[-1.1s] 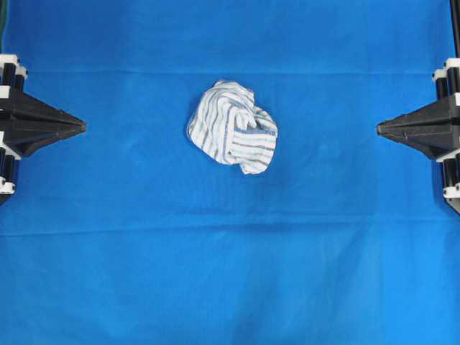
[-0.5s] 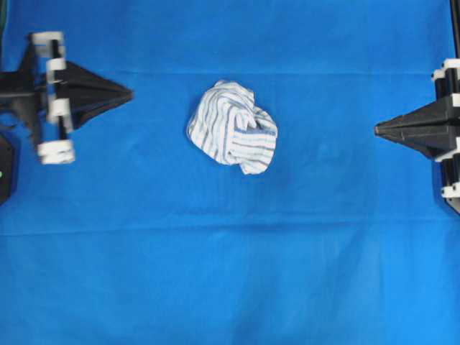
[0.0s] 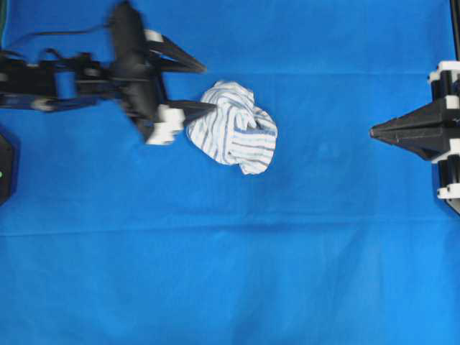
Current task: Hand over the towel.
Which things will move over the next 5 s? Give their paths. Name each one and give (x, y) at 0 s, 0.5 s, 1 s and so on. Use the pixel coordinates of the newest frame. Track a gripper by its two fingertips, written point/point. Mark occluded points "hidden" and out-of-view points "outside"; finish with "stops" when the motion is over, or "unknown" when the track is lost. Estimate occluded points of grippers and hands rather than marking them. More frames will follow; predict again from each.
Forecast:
white towel with blue stripes: (232, 127) (233, 128) (236, 129) (242, 101) (242, 99) (241, 101) (237, 100) (227, 95) (227, 92) (232, 89) (259, 90)
robot's left gripper: (211, 62)/(225, 110) (235, 93)/(251, 131) (244, 109)/(246, 116) (253, 74)/(255, 82) (241, 77)/(242, 86) (242, 76)/(243, 86) (243, 77)/(244, 87) (243, 77)/(244, 87) (244, 75)/(245, 85) (245, 64)/(249, 99) (201, 48)/(207, 114)
robot's right gripper: (367, 150)/(365, 134) (357, 155)/(355, 139) (355, 156)/(353, 140) (354, 157)/(352, 141) (352, 155)/(350, 139) (335, 144)/(334, 128) (247, 157)/(249, 97) (186, 152)/(191, 92) (188, 129)/(190, 108) (191, 129)/(193, 108) (233, 128)/(235, 106)

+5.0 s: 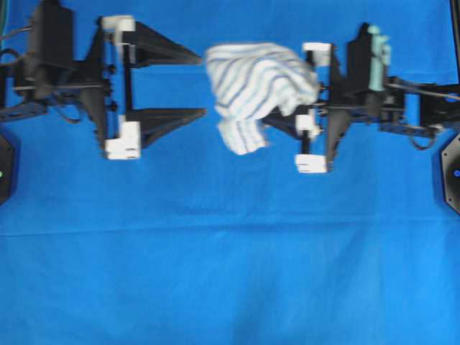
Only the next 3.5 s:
white towel with blue stripes: (258, 90) (271, 103) (247, 125) (240, 130) (232, 130) (204, 132) stops
robot's left gripper: (202, 48)/(208, 114) (154, 43)/(158, 112) (162, 48)/(166, 115) (162, 48)/(166, 115) (162, 48)/(167, 115) (162, 48)/(167, 115) (162, 48)/(167, 115) (144, 46)/(148, 114)
robot's right gripper: (233, 128)/(234, 106) (271, 130)/(272, 109) (238, 152)/(241, 135) (235, 160)/(237, 145) (232, 170)/(238, 131) (248, 145)/(254, 93) (317, 128)/(322, 67) (334, 127)/(338, 65)

